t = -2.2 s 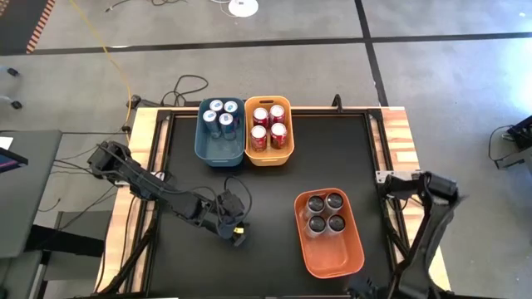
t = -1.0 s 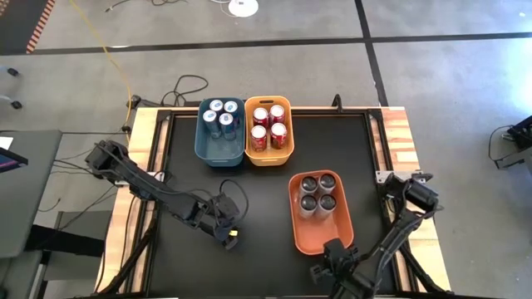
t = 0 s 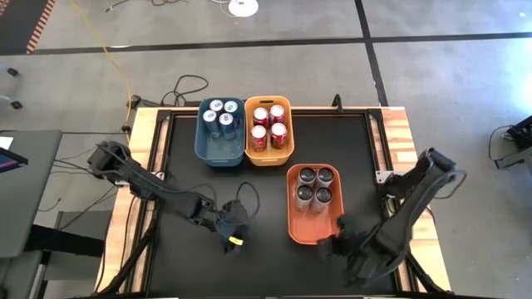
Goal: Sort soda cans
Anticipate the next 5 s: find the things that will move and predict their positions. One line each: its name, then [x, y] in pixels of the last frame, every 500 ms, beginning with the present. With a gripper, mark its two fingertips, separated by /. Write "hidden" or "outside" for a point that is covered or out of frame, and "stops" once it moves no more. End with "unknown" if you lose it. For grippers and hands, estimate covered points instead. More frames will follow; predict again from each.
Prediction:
robot's left gripper: [248, 229]/[249, 241] [264, 200]/[267, 210] [277, 194]/[280, 202] [279, 194]/[280, 202] [284, 191]/[285, 198] [294, 184]/[295, 191] [293, 180]/[294, 186] [294, 184]/[294, 190] [294, 179]/[294, 182] [293, 183]/[293, 183] [287, 171]/[287, 171]
robot's right gripper: [319, 244]/[322, 243] [355, 207]/[356, 207] [349, 209]/[349, 209] [339, 208]/[339, 208] [335, 202]/[335, 202] [337, 192]/[337, 192] [341, 185]/[341, 185] [353, 190]/[353, 190] [350, 219]/[350, 219] [347, 247]/[347, 247] [334, 242]/[334, 242]

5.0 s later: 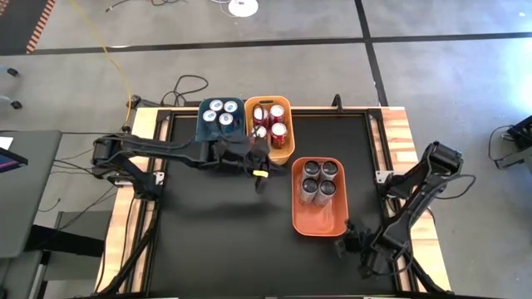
orange plastic bin: [319, 196] [318, 196] [318, 195] [317, 192] [316, 186] [317, 179] [319, 169] [321, 157] [319, 146] [316, 136] [315, 131]
robot's left gripper: [287, 171]/[287, 171] [272, 157]/[272, 157] [243, 139]/[243, 139] [242, 141]/[242, 141] [241, 142]/[241, 142] [240, 143]/[240, 143] [241, 143]/[241, 143] [240, 138]/[240, 138] [240, 138]/[240, 138] [239, 135]/[239, 135] [237, 128]/[237, 128]
robot's right gripper: [334, 242]/[334, 242] [325, 238]/[325, 238] [318, 248]/[318, 248] [312, 239]/[312, 239] [311, 229]/[311, 229] [315, 220]/[315, 220] [324, 206]/[324, 206] [326, 190]/[326, 190] [321, 179]/[321, 179] [320, 168]/[320, 168] [318, 164]/[318, 164]

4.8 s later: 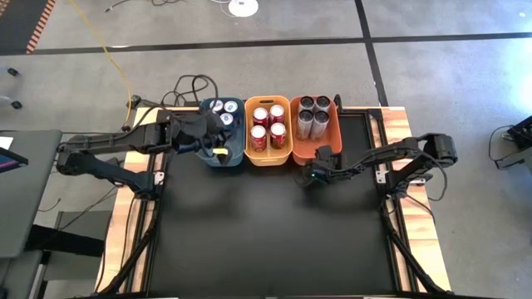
robot's left gripper: [238, 131]/[238, 131] [235, 125]/[235, 125] [232, 117]/[235, 122] [235, 127]/[236, 131] [217, 139]/[218, 143] [204, 152]/[205, 156] [206, 160]/[206, 163] [209, 164]/[209, 168] [204, 166]/[204, 169] [196, 164]/[197, 167] [209, 177]/[209, 180]
robot's right gripper: [317, 163]/[317, 163] [316, 173]/[318, 173] [316, 174]/[324, 170] [326, 166]/[326, 165] [336, 175]/[336, 175] [357, 172]/[357, 172] [373, 167]/[373, 167] [358, 177]/[358, 177] [346, 182]/[346, 182] [337, 174]/[337, 174] [335, 173]/[335, 173]

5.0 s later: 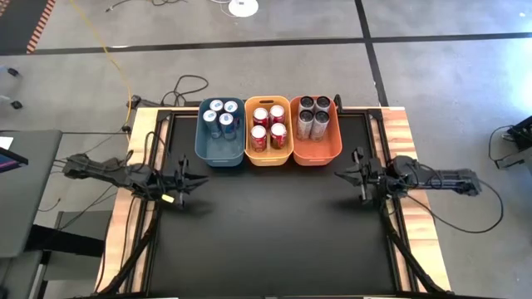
robot's left gripper: [209, 177]/[209, 180] [209, 179]/[209, 183] [210, 193]/[210, 193] stops

